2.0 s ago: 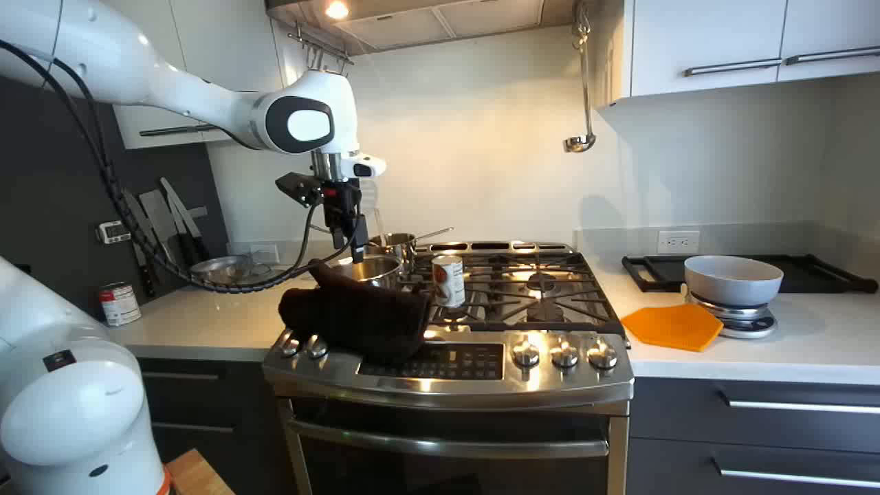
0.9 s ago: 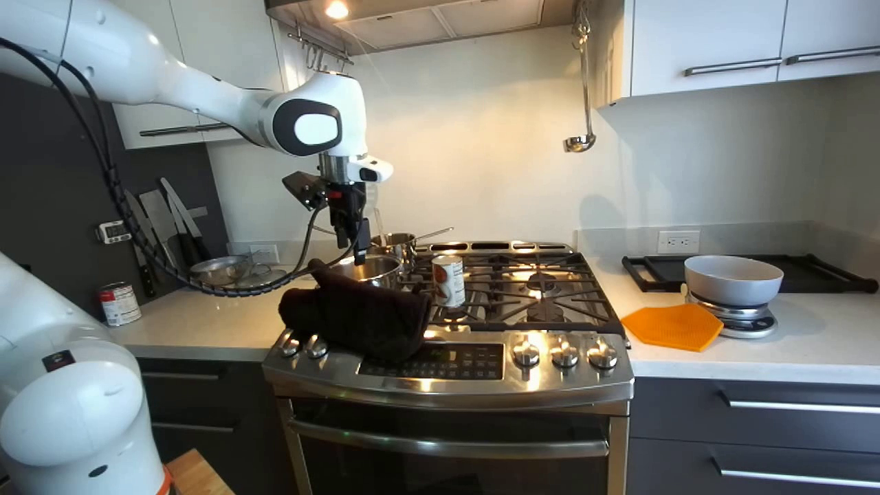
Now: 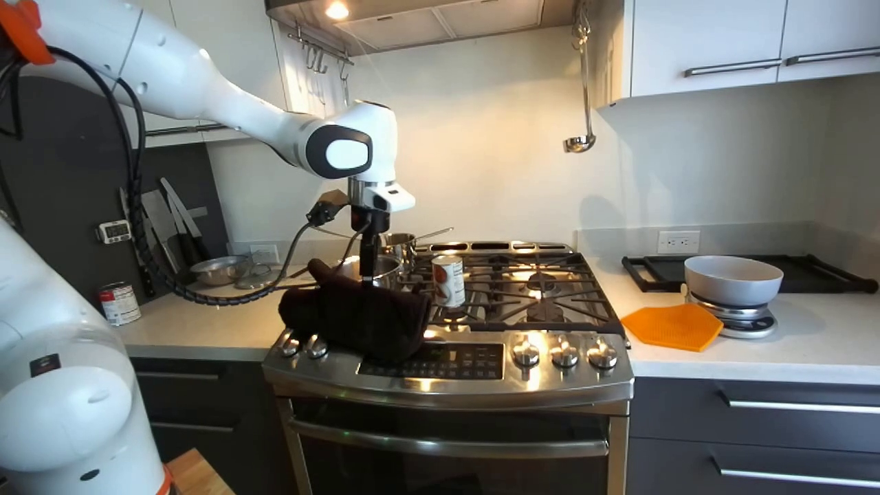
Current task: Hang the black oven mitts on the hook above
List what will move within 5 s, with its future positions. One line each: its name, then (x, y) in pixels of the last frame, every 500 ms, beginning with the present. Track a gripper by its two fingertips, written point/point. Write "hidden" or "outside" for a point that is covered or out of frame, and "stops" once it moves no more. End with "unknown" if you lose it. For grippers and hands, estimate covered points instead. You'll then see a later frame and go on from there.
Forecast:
black oven mitt: (356, 316) (356, 316) (356, 316) (357, 318) (357, 320) (357, 320) (357, 319) (361, 303) (364, 285) (366, 262) (361, 219)
gripper: (369, 291)/(371, 272) (365, 290)/(370, 274) (369, 293)/(378, 276) (371, 302)/(383, 286) (368, 311)/(379, 301) (374, 310)/(378, 307) (372, 309)/(376, 306) (371, 300)/(375, 297) (372, 280)/(376, 277) (372, 248)/(375, 246) (370, 204)/(372, 204)

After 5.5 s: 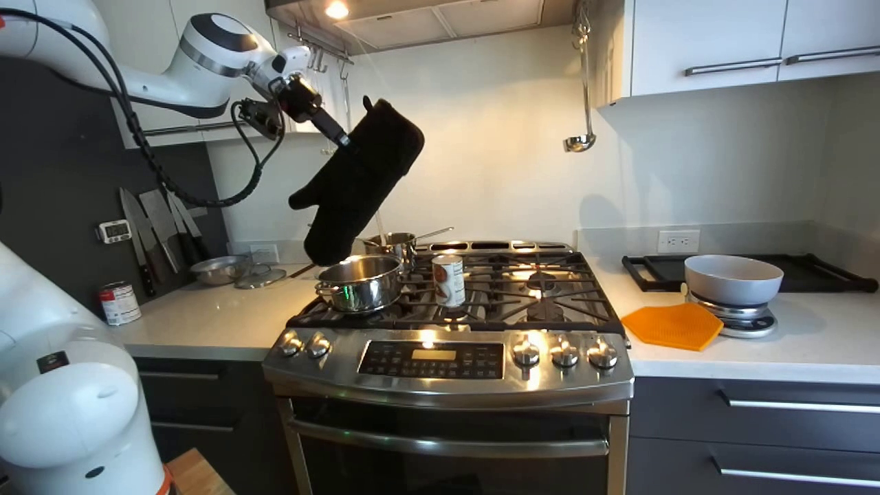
black oven mitt: (356, 179) (370, 157) (370, 155) (363, 141) (357, 129) (354, 130) (351, 131) (349, 133) (340, 132) (330, 125) (333, 117)
gripper: (359, 152)/(360, 154) (367, 127)/(368, 130) (367, 124)/(367, 127) (360, 109)/(359, 113) (352, 102)/(351, 106) (346, 105)/(345, 108) (346, 105)/(345, 108) (346, 105)/(345, 108) (336, 106)/(335, 110) (326, 97)/(325, 100) (325, 87)/(324, 91)

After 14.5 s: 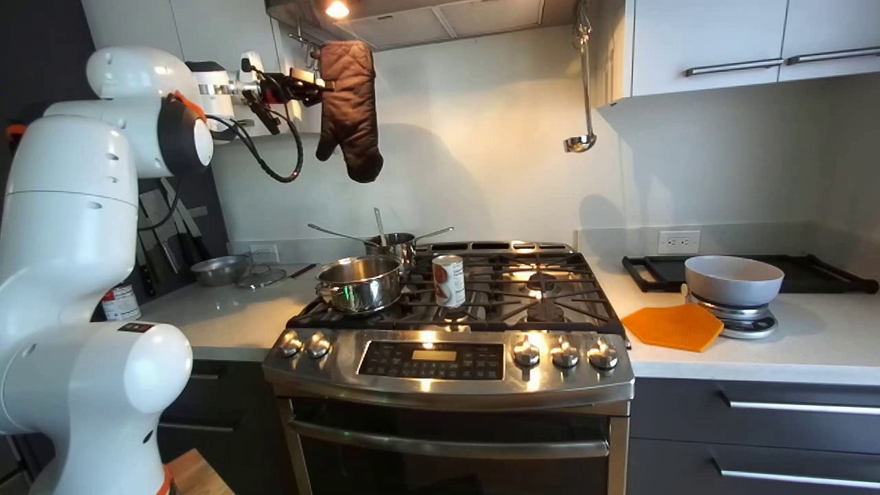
black oven mitt: (349, 110) (347, 111) (346, 111) (346, 111) (346, 111) (348, 116) (345, 120) (332, 127) (322, 131) stops
gripper: (335, 84)/(336, 89) (332, 85)/(334, 90) (332, 85)/(334, 89) (333, 86)/(334, 90) (333, 86)/(334, 90) (334, 89)/(335, 93) (334, 92)/(336, 97) (328, 87)/(333, 102) (325, 83)/(331, 105) (314, 92)/(313, 114) (292, 105)/(281, 122)

